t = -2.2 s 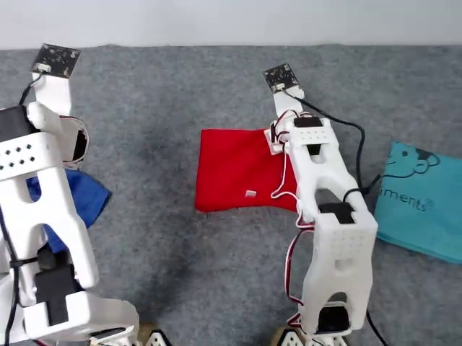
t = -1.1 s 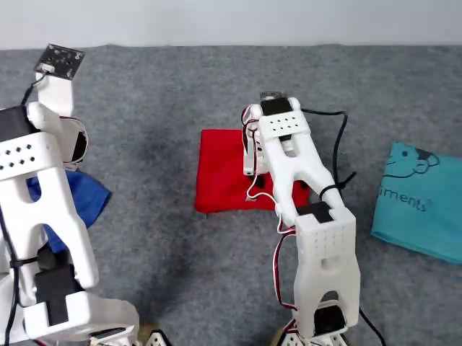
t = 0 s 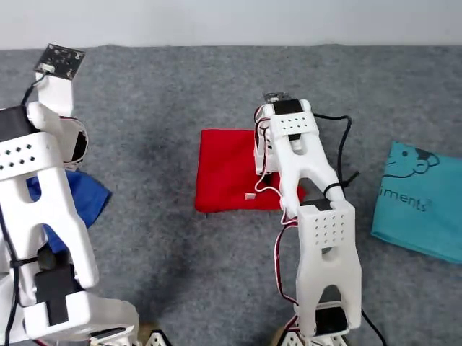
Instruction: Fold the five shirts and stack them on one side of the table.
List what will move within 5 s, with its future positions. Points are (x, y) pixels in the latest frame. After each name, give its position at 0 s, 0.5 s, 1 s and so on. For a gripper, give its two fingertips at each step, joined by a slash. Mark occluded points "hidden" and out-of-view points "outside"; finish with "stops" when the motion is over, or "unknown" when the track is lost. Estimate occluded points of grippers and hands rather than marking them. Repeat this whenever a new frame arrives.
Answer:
folded red shirt: (252, 170) (268, 174) (269, 159) (269, 159) (269, 159) (269, 159) (275, 157) (310, 158) (364, 157) (406, 171) (428, 185)
right gripper: (269, 182)/(292, 182) (300, 179)/(309, 173) (303, 154)/(313, 142) (291, 145)/(316, 135) (266, 154)/(308, 156) (266, 160)/(305, 166) (277, 162)/(303, 167) (323, 153)/(331, 154) (376, 153)/(384, 153) (420, 166)/(428, 167) (446, 184)/(454, 186)

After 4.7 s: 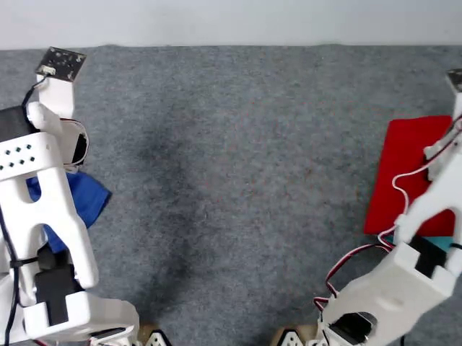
folded red shirt: (422, 177) (432, 190) (432, 202) stops
left gripper: (64, 173)/(58, 170) (64, 173)/(58, 170) (64, 173)/(58, 170) (64, 173)/(58, 170) (64, 173)/(58, 170) (49, 180)/(43, 177) (56, 204)/(36, 191) (58, 213)/(37, 199) (58, 196)/(49, 190) (64, 193)/(52, 183) (65, 224)/(39, 202)
right gripper: (437, 172)/(446, 173) (452, 192)/(460, 195) (455, 192)/(461, 199) (435, 174)/(459, 183) (417, 159)/(443, 166) (397, 170)/(419, 174) (377, 220)/(393, 222) (365, 249)/(378, 251) (367, 246)/(380, 247) (368, 242)/(383, 243) (365, 245)/(385, 247)

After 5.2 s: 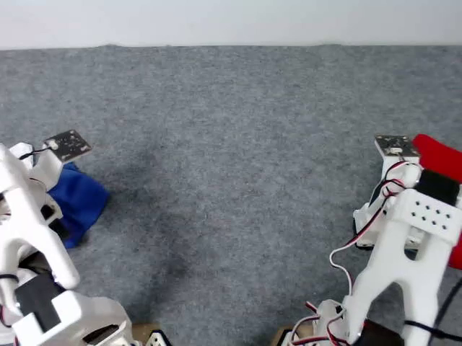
blue printed T-shirt: (58, 200) (57, 200) (56, 198) (51, 189) (49, 169) (125, 171) (154, 176) (163, 178) (164, 176) (166, 167) (167, 164)
left gripper: (65, 236)/(35, 209) (65, 238)/(39, 215) (65, 238)/(49, 224) (54, 214)/(48, 210) (91, 149)/(85, 146) (223, 153)/(219, 149) (217, 169)/(206, 159) (171, 185)/(153, 169) (130, 198)/(112, 181) (125, 164)/(114, 155) (118, 150)/(106, 141)

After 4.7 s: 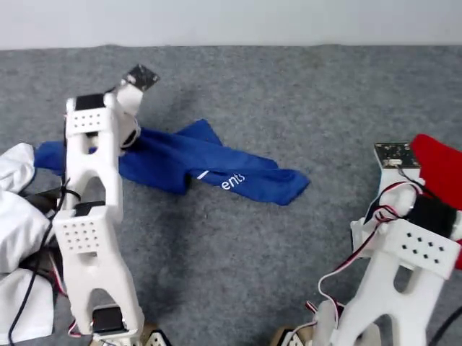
blue printed T-shirt: (167, 163) (166, 164) (166, 164) (166, 165) (166, 163) (165, 173) (165, 182) (166, 190) stops
left gripper: (123, 150)/(115, 145) (115, 150)/(100, 138) (123, 187)/(91, 157) (134, 191)/(105, 163) (122, 174)/(111, 164) (99, 200)/(93, 194) (88, 224)/(81, 219) (85, 240)/(78, 234) (84, 247)/(77, 241) stops
right gripper: (365, 249)/(380, 250) (365, 249)/(380, 250) (365, 249)/(380, 250) (365, 249)/(380, 250) (365, 249)/(380, 250) (351, 243)/(367, 239) (320, 241)/(338, 232) (281, 244)/(300, 229) (265, 241)/(285, 223) (264, 234)/(287, 215) (262, 239)/(282, 222)

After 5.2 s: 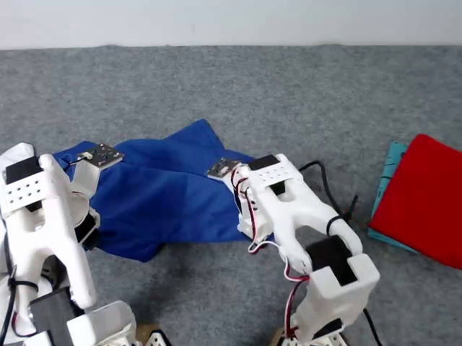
blue printed T-shirt: (166, 193) (166, 193) (167, 191) (167, 190) (168, 188) (169, 183) (170, 178) (171, 174) (171, 173) (172, 172) (176, 165)
left gripper: (84, 247)/(77, 241) (84, 245)/(77, 239) (109, 234)/(84, 214) (131, 229)/(97, 201) (141, 226)/(111, 199) (140, 213)/(113, 189) (140, 201)/(115, 179) (140, 198)/(119, 180) (139, 210)/(123, 196) (139, 223)/(128, 213) (126, 205)/(119, 198)
right gripper: (261, 241)/(280, 225) (266, 235)/(272, 229) (287, 201)/(293, 195) (300, 180)/(306, 174) (300, 180)/(306, 174) (300, 180)/(306, 174) (300, 180)/(306, 174) (300, 180)/(306, 175) (300, 181)/(306, 175) (300, 181)/(306, 175) (303, 170)/(309, 165)

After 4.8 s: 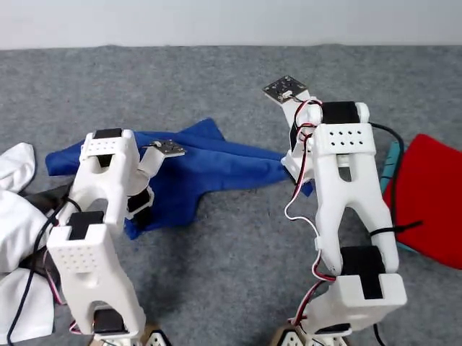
blue printed T-shirt: (172, 172) (183, 154) (192, 140) (196, 164) (200, 188) (206, 196) (216, 177) (218, 155) (216, 172) (214, 195) (214, 200)
left gripper: (137, 226)/(130, 219) (109, 165)/(103, 159) (88, 94)/(82, 88) (88, 101)/(82, 95) (88, 108)/(82, 102) (97, 100)/(91, 95) (115, 67)/(109, 62) (118, 39)/(111, 33) (120, 87)/(114, 82) (116, 182)/(110, 176) (114, 248)/(108, 242)
right gripper: (300, 181)/(306, 175) (310, 152)/(316, 146) (329, 121)/(335, 115) (334, 133)/(340, 127) (339, 145)/(346, 140) (338, 142)/(345, 136) (331, 112)/(337, 107) (333, 87)/(339, 82) (324, 119)/(330, 113) (317, 170)/(323, 164) (319, 197)/(325, 192)

